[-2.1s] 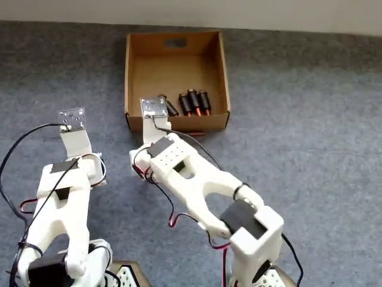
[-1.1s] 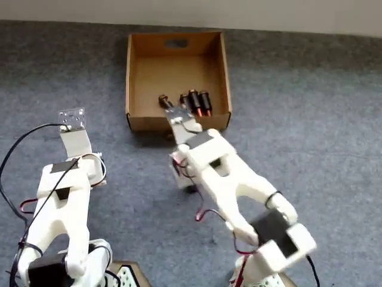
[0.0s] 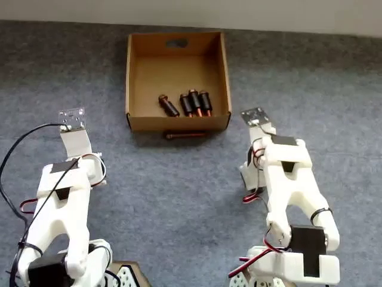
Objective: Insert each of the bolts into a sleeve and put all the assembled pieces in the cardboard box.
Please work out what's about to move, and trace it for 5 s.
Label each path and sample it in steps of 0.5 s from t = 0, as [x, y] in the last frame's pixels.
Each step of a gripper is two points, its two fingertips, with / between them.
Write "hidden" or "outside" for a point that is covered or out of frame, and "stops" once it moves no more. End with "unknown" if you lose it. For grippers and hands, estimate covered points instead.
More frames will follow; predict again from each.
copper bolt: [185, 135] [185, 135] [185, 135] [185, 135] [185, 135] [185, 135] [185, 135] [185, 135] [185, 135] [176, 154] [176, 154]
black sleeve: [257, 185] [255, 187] [258, 185] [247, 170] [245, 168] [250, 172] stops
left gripper: [87, 178]/[95, 177] [87, 178]/[95, 177] [87, 178]/[95, 177] [90, 177]/[98, 177] [117, 159]/[127, 161] [144, 145]/[156, 146] [160, 139]/[173, 140] [162, 137]/[175, 138] [164, 138]/[175, 138] [163, 147]/[171, 149] [159, 142]/[168, 143]
right gripper: [250, 184]/[263, 181] [248, 185]/[261, 182] [251, 183]/[265, 180] [240, 167]/[254, 164] [238, 164]/[252, 162] [243, 167]/[258, 167] stops

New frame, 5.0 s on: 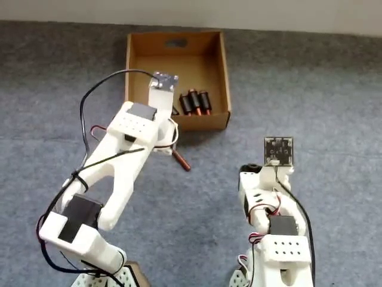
copper bolt: [176, 154] [176, 154] [170, 160] [157, 174] [150, 187] [150, 187] [150, 187] [149, 187] [146, 184] [144, 169] [153, 132]
black sleeve: [252, 172] [252, 172] [252, 172] [252, 172] [252, 172] [251, 173] [251, 173] [251, 173] [251, 173] [251, 169] [250, 148]
left gripper: [159, 142]/[168, 143] [163, 149]/[179, 146] [162, 156]/[175, 153] [154, 167]/[164, 168] [149, 179]/[158, 182] [147, 176]/[163, 182] [144, 175]/[161, 180] [146, 177]/[161, 181] [147, 174]/[155, 177] [143, 159]/[152, 162] [147, 130]/[159, 133]
right gripper: [244, 167]/[259, 167] [244, 167]/[259, 167] [244, 167]/[259, 167] [244, 167]/[259, 167] [244, 167]/[259, 167] [244, 170]/[258, 169] [244, 170]/[258, 169] [244, 170]/[258, 169] [244, 170]/[258, 169] [243, 165]/[258, 165] [242, 142]/[258, 142]

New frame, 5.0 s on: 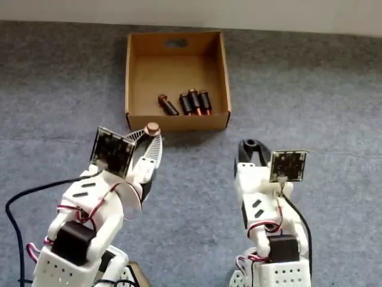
copper bolt: [153, 132] [179, 121] [204, 110] [229, 99] [228, 102] [226, 105] [224, 112] [221, 125] hidden [224, 131] [222, 109]
black sleeve: [250, 148] [243, 144] [235, 140] [227, 136] [227, 137] [226, 138] [225, 139] [223, 140] [220, 143] [224, 136] [233, 122]
left gripper: [147, 130]/[159, 133] [173, 117]/[185, 120] [199, 104]/[212, 108] [224, 91]/[238, 96] [223, 94]/[236, 99] [221, 97]/[234, 102] [218, 104]/[232, 109] [211, 116]/[230, 122] [195, 118]/[216, 124] [153, 139]/[170, 142] [112, 171]/[125, 173]
right gripper: [242, 142]/[258, 142] [234, 139]/[250, 137] [227, 135]/[243, 133] [220, 132]/[235, 128] [219, 132]/[234, 129] [218, 133]/[234, 129] [217, 134]/[233, 129] [215, 133]/[231, 129] [212, 137]/[228, 133] [216, 128]/[232, 125] [213, 108]/[231, 105]

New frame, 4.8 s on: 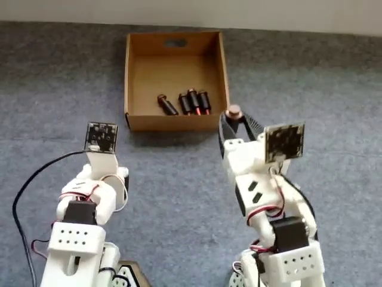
copper bolt: [233, 117] [206, 97] [178, 78] [174, 84] [174, 88] [175, 96] hidden [182, 102] stops
black sleeve: [233, 122] hidden hidden [173, 83] [173, 87] [174, 93] hidden [182, 100] stops
assembled bolt and sleeve: [169, 107] [169, 107] [169, 107] [168, 108] [158, 113] stops
assembled bolt and sleeve: [195, 102] hidden hidden hidden hidden hidden hidden hidden hidden hidden [203, 102]
assembled bolt and sleeve: [205, 103] hidden hidden hidden hidden hidden hidden hidden hidden hidden [213, 102]
left gripper: [111, 167]/[124, 169] [113, 177]/[126, 178] [116, 187]/[128, 188] [121, 193]/[133, 196] [121, 193]/[133, 196] [121, 193]/[133, 196] [121, 193]/[133, 196] [121, 193]/[133, 196] [116, 186]/[126, 189] [110, 180]/[119, 182] [107, 178]/[115, 180]
right gripper: [224, 115]/[242, 112] [198, 97]/[214, 94] [172, 80]/[186, 75] [167, 85]/[180, 81] [167, 89]/[180, 85] [168, 95]/[181, 91] [168, 98]/[186, 94] [178, 63]/[196, 60] [196, 89]/[215, 86] [215, 115]/[234, 112] [229, 144]/[247, 142]

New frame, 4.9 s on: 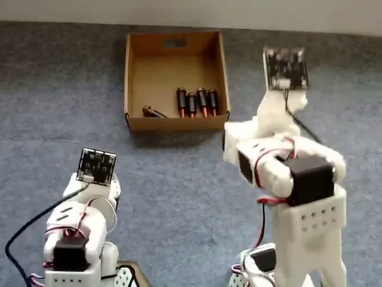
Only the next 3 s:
left gripper: [106, 175]/[114, 176] [111, 189]/[119, 190] [111, 196]/[119, 197] [112, 203]/[119, 204] stops
right gripper: [230, 135]/[249, 133] [232, 173]/[244, 173] [248, 184]/[255, 185] [247, 200]/[254, 202] stops

